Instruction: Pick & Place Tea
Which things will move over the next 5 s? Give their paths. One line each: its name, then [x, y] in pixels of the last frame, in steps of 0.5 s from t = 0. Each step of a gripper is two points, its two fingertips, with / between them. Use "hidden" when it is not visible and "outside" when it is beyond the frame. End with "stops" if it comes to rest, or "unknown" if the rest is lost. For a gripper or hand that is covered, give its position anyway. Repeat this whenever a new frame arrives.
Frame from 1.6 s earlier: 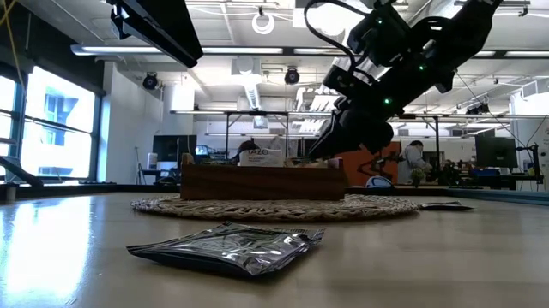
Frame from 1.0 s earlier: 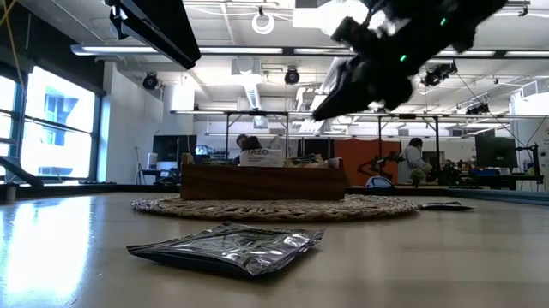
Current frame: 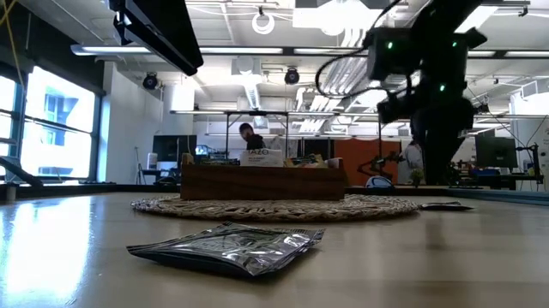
dark foil tea packet: [445, 206] [442, 202] [439, 198] [332, 169] [224, 139] [207, 142] [214, 154] [219, 163] [219, 163] [219, 163] hidden
dark foil tea packet: [232, 249] [232, 249] [232, 249] [232, 249] [232, 249] [232, 249] [232, 249] [232, 249] [232, 249] [233, 247] [242, 239]
robot's left gripper: [196, 72]/[201, 64] [196, 72]/[201, 64] [195, 72]/[201, 64] [194, 73]/[199, 66] [167, 37]/[172, 29] [162, 40]/[167, 33] [162, 41]/[168, 34] [157, 38]/[162, 31] [206, 25]/outside [265, 167]/[254, 157] [265, 229]/[257, 235]
robot's right gripper: [431, 185]/[429, 183] [442, 218]/[440, 214] [436, 202]/[436, 202] [316, 80]/[316, 80] [226, 111]/[226, 111] [223, 159]/[223, 159] [220, 160]/[222, 151] [255, 88]/[255, 77] [376, 53]/[372, 57] outside [465, 28]/[438, 61]

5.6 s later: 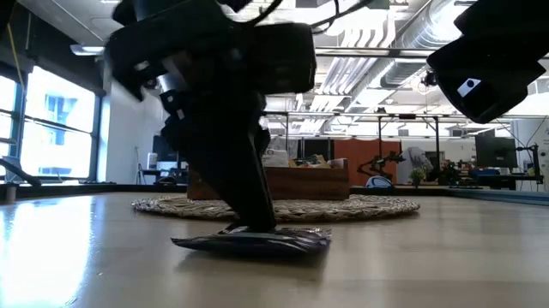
dark foil tea packet: [256, 241] [300, 236] [267, 227] [235, 195] [223, 147] [223, 142] [225, 151] [220, 161] stops
robot's left gripper: [258, 259]/[253, 264] [263, 269]/[263, 270] [283, 204]/[283, 204] [235, 174]/[235, 174] [233, 122]/[233, 122] [226, 122]/[226, 122] [232, 129]/[233, 131] [196, 116]/[199, 120] [182, 1]/outside [116, 49]/[120, 44] [110, 84]/[113, 78]
robot's right gripper: [464, 22]/[436, 57] outside/[441, 19] outside/[443, 13] outside/[443, 18] outside/[443, 29] outside/[444, 39] [483, 3]/[447, 43] outside/[464, 15] outside outside outside/[453, 2]

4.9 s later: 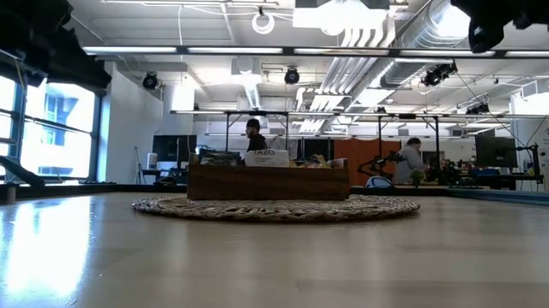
robot's left gripper: [110, 83]/[114, 78] [120, 53]/[120, 45] [119, 3]/outside [132, 11]/[122, 2] [127, 30]/[116, 23] [133, 68]/[123, 63] stops
robot's right gripper: outside [447, 18]/[439, 28] [454, 14]/[442, 24] [456, 18]/[443, 28] [452, 34]/[439, 43] [451, 55]/[437, 63] stops

